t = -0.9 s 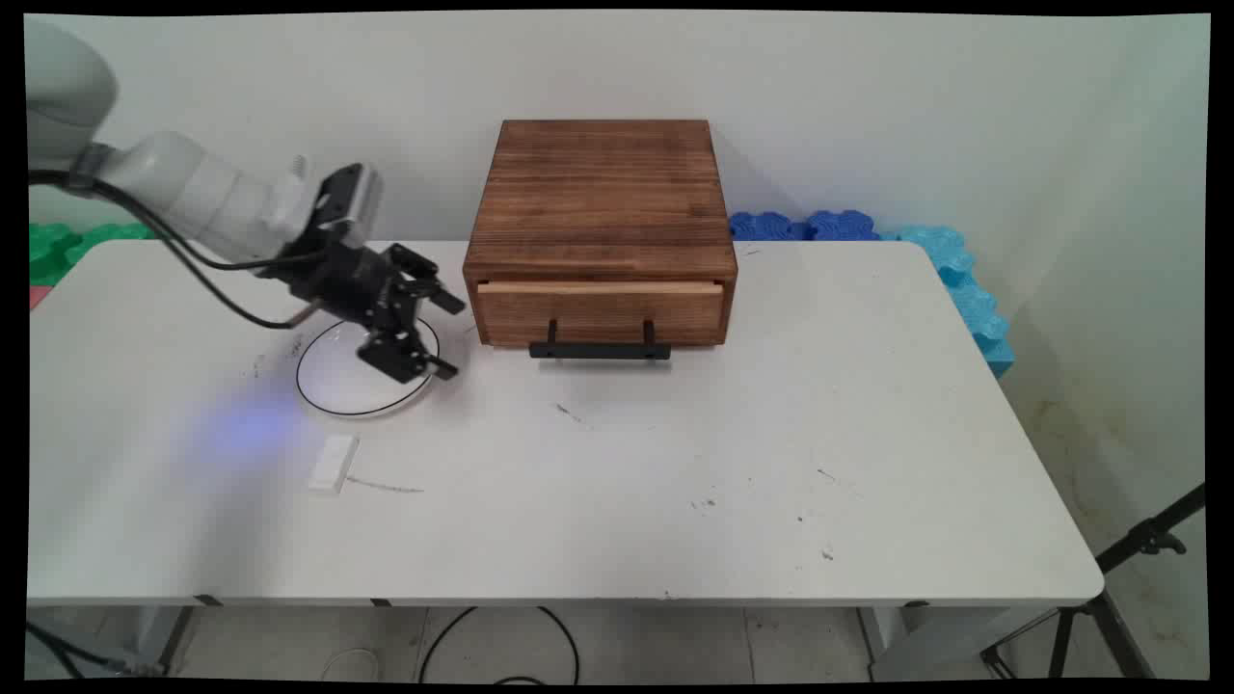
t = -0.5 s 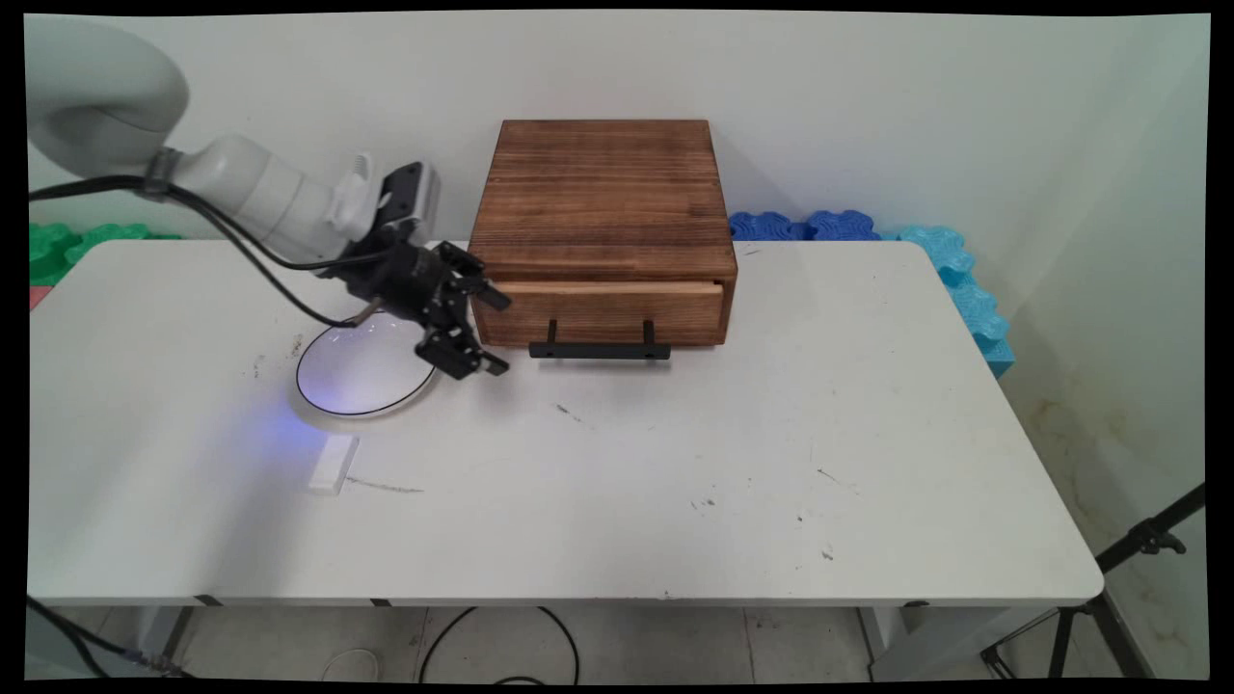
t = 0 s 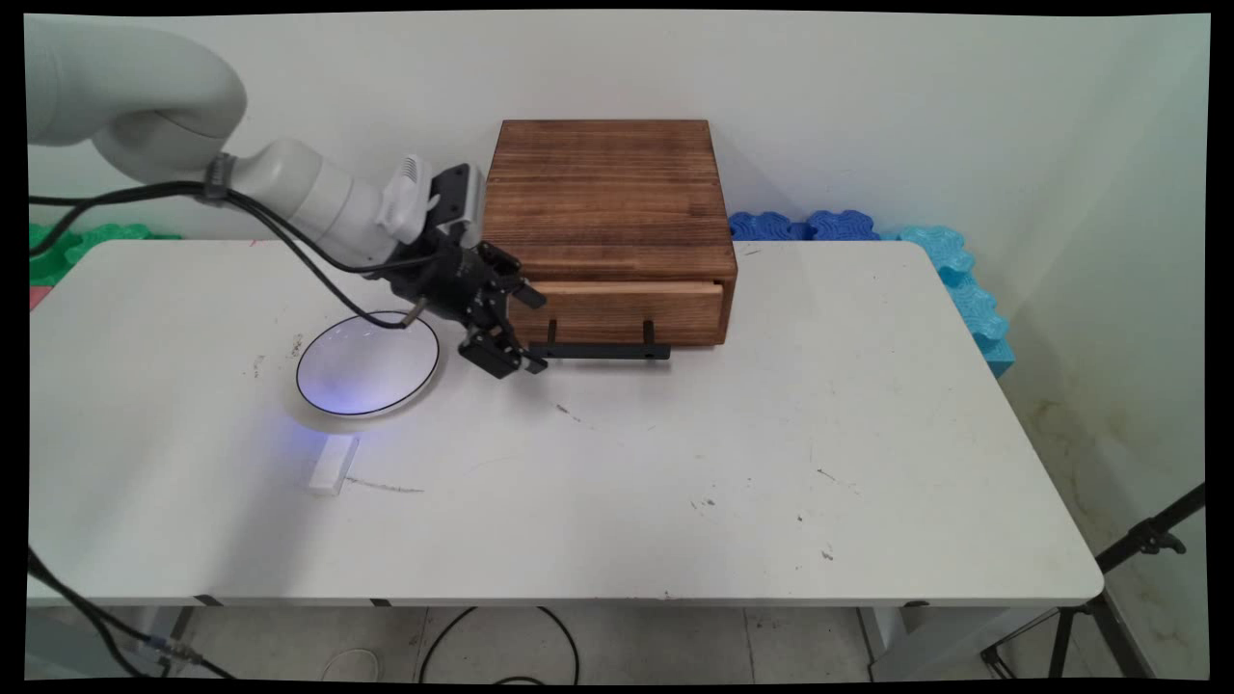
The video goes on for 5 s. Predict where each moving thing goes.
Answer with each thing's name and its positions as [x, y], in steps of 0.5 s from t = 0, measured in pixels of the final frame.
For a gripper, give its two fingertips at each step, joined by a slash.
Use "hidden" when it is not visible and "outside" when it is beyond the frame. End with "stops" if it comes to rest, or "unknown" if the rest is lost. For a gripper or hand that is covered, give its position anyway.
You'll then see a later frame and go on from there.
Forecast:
wooden drawer with black handle: [602, 270] [602, 270] [602, 270] [602, 270] [602, 270] [602, 275] [602, 283] [602, 298] [602, 316] [602, 332] [603, 346]
silver fork: hidden hidden hidden hidden hidden hidden hidden [586, 308] [591, 329] [592, 348] [592, 364]
black robot gripper: [542, 301]/[542, 366] [571, 308]/[573, 374] [583, 319]/[588, 383] [587, 329]/[593, 392] [588, 338]/[595, 401] [587, 349]/[595, 414] [585, 363]/[594, 430] [581, 384]/[590, 453] [577, 408]/[587, 482] [575, 433]/[582, 511] [577, 456]/[582, 537]

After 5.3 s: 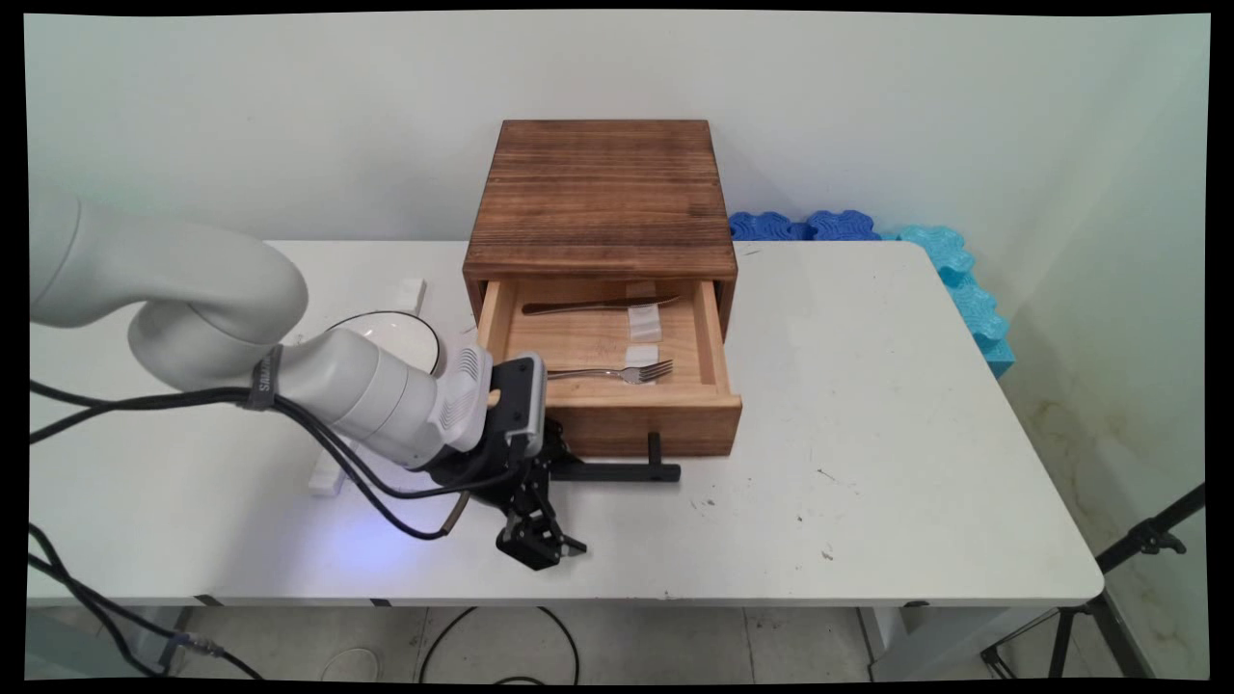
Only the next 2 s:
wooden drawer with black handle: [604, 353] [604, 367] [604, 384] [604, 396] [604, 409]
silver fork: [592, 372] [592, 389] [592, 407] [591, 421] [590, 436]
silver table knife: [600, 305] [600, 317] [600, 332] [600, 343] [600, 355]
black robot gripper: [578, 467]/[584, 549] [582, 485]/[586, 574] [582, 509]/[584, 603] [578, 529]/[577, 627] [575, 549]/[571, 650]

